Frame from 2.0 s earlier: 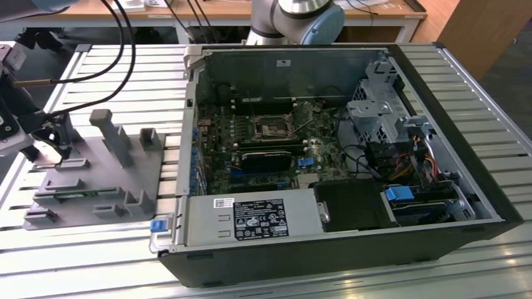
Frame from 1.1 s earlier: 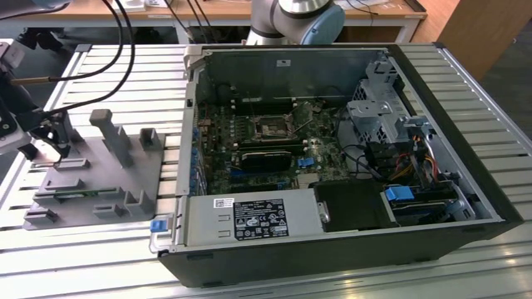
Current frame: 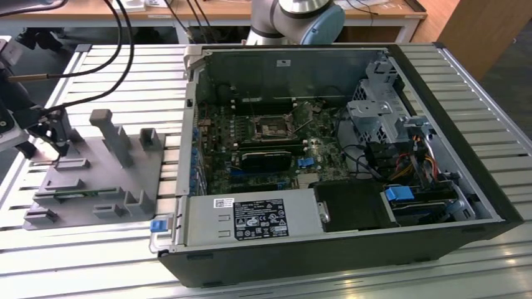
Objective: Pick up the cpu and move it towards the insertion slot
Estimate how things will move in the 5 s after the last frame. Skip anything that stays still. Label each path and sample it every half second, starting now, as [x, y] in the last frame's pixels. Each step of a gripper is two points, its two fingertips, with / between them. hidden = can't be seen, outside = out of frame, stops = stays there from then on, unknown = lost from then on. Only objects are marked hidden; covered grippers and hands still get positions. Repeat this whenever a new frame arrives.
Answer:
square silver CPU: [45, 151] [44, 150] [43, 150] [42, 149] [41, 149] [40, 148] [39, 147] [39, 146] stops
gripper: [62, 152]/[34, 153] [61, 151]/[33, 153] [61, 150]/[32, 152] [60, 149]/[32, 151] [59, 149]/[31, 150] [59, 148]/[30, 150] [58, 147]/[29, 149] [57, 146]/[28, 148] [56, 145]/[27, 147] stops

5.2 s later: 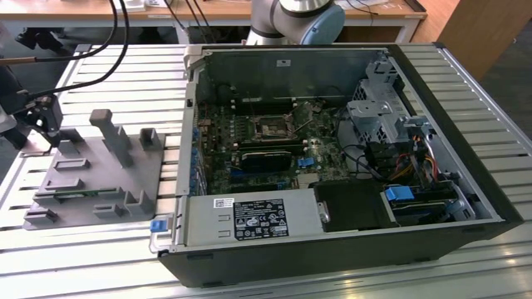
square silver CPU: [35, 144] [34, 143] [33, 142] [32, 141] [31, 139] [30, 138] [28, 137] [27, 135] [25, 134] [22, 131] [20, 129]
gripper: [54, 143]/[25, 144] [53, 141]/[24, 143] [52, 140]/[22, 142] [51, 139]/[21, 141] [50, 138]/[20, 140] [49, 136]/[18, 138] [47, 135]/[17, 137] [46, 134]/[16, 135] [44, 132]/[14, 133] [43, 130]/[12, 131] [41, 128]/[9, 129]

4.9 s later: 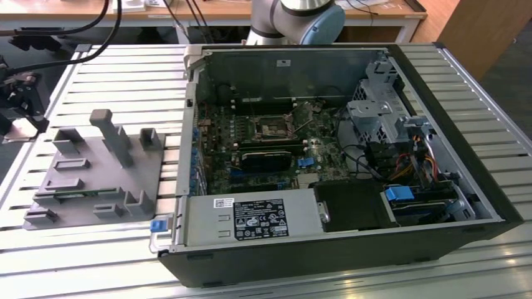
square silver CPU: [21, 130] [18, 128] [15, 125] [13, 123] [11, 120] [8, 118] [6, 116] [4, 113] [2, 110] hidden hidden
gripper: [41, 128]/[10, 130] [39, 126]/[7, 127] [37, 124]/[5, 125] [35, 121]/[3, 123] [33, 119]/[1, 121] [31, 117]/outside [29, 114]/outside [26, 111]/outside [23, 108]/outside [21, 104]/outside [17, 101]/outside

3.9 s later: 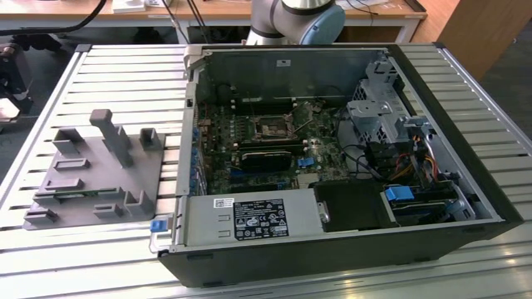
gripper: [24, 108]/outside [21, 105]/outside [18, 102]/outside [15, 98]/outside [11, 94]/outside [8, 90]/outside [3, 85]/outside outside outside [3, 77]/outside [9, 77]/outside

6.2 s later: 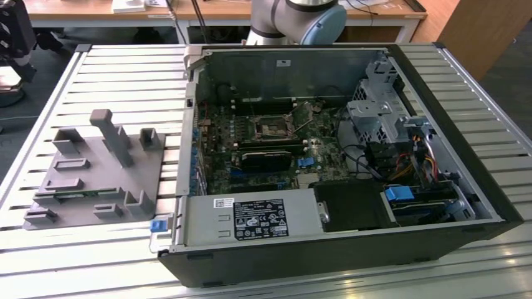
square silver CPU: [3, 78] [9, 78] [14, 78] [20, 78] [27, 78] [34, 77] [41, 77] [48, 77] [55, 77] [62, 77] [70, 77]
gripper: [26, 76]/outside [32, 76]/outside [38, 76]/[0, 77] [44, 76]/[7, 77] [51, 75]/[14, 76] [57, 75]/[20, 76] [63, 75]/[26, 76] [71, 75]/[34, 76] [78, 75]/[41, 76] [85, 74]/[48, 75] [92, 74]/[56, 75]

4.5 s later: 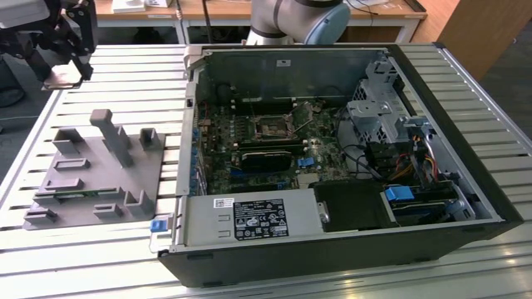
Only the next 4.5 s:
square silver CPU: [62, 77] [70, 77] [78, 76] [85, 76] [93, 76] [101, 76] [109, 76] [117, 76] [122, 76] [126, 76]
gripper: [85, 74]/[48, 75] [92, 74]/[56, 75] [99, 74]/[63, 75] [106, 74]/[70, 75] [113, 74]/[78, 75] [121, 73]/[86, 74] [129, 73]/[94, 74] [137, 73]/[102, 74] [143, 73]/[108, 74] [146, 73]/[112, 74]

